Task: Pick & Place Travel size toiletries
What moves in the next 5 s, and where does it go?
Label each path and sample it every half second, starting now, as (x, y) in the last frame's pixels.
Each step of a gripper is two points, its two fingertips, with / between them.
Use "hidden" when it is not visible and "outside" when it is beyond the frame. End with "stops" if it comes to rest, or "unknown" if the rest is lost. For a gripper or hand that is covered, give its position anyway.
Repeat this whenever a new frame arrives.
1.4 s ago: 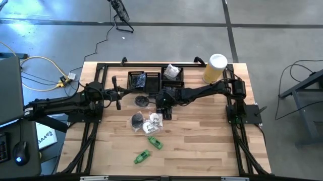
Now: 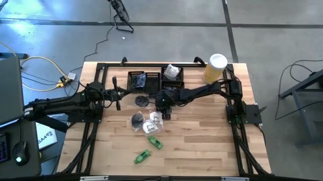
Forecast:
robot's right gripper: (157, 110)/(157, 106) (158, 100)/(158, 96) (164, 89)/(164, 85) (165, 89)/(166, 86) (166, 89)/(167, 85) (167, 89)/(167, 86) (166, 90)/(168, 85) (164, 88)/(165, 84) (166, 90)/(166, 90) (164, 93)/(164, 93) (166, 94)/(166, 94)

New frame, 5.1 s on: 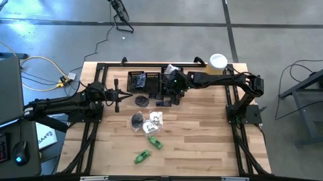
robot's left gripper: (133, 95)/(133, 95) (133, 94)/(133, 94) (133, 94)/(133, 94) (134, 93)/(134, 93) (134, 93)/(134, 93) (134, 90)/(134, 90) (140, 92)/(140, 92) (139, 103)/(139, 103) (138, 105)/(138, 106) (133, 104)/(130, 109) (135, 104)/(132, 109)
robot's right gripper: (167, 92)/(167, 92) (162, 89)/(162, 89) (168, 87)/(168, 87) (184, 86)/(184, 86) (193, 87)/(193, 87) (196, 88)/(196, 88) stops

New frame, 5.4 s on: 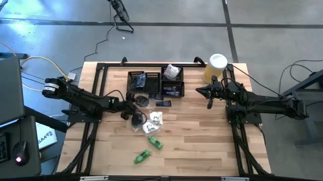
black disc in clear wrapper: (142, 101) (142, 101) (142, 101) (142, 101) (142, 101) (142, 100) (139, 97) (138, 91) (138, 84) (137, 81) (138, 81)
robot's left gripper: (137, 101)/(135, 106) (138, 100)/(136, 106) (137, 102)/(136, 105) (136, 103)/(136, 104) (138, 104)/(138, 104) (139, 101)/(139, 101) (141, 98)/(141, 98) (140, 86)/(140, 86) (131, 70)/(131, 70) (128, 68)/(128, 68) (131, 79)/(131, 79)

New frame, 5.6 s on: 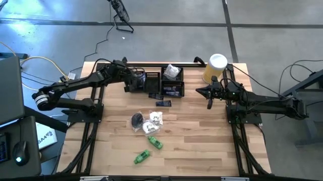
robot's left gripper: (135, 73)/(136, 78) (137, 73)/(138, 79) (138, 75)/(139, 78) (139, 76)/(139, 78) (139, 77)/(139, 78) (145, 90)/(145, 91) (144, 103)/(144, 104) (142, 106)/(142, 107) (140, 104)/(140, 105) (143, 111)/(143, 111) (142, 120)/(142, 120)

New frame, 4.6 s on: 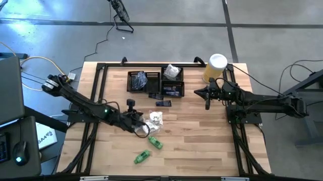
robot's left gripper: (143, 113)/(143, 113) (142, 122)/(142, 122) (138, 126)/(138, 126) (138, 124)/(138, 128) (140, 124)/(140, 131) (140, 124)/(140, 131) (139, 120)/(139, 126) (141, 121)/(142, 128) (138, 120)/(140, 127) (137, 120)/(138, 124) (138, 123)/(138, 123)

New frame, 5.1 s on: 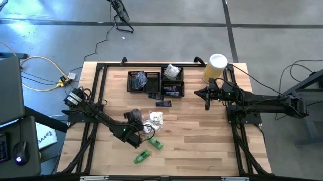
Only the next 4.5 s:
black disc in clear wrapper: (136, 116) (136, 111) (136, 106) (136, 104) (137, 106) (138, 111) stops
robot's left gripper: (138, 122)/(138, 123) (136, 119)/(136, 119) (136, 112)/(136, 112) (137, 102)/(137, 102) (142, 100)/(142, 100) (143, 110)/(143, 110) (140, 112)/(140, 112) (140, 113)/(139, 118) (141, 116)/(140, 122) (139, 111)/(138, 117)

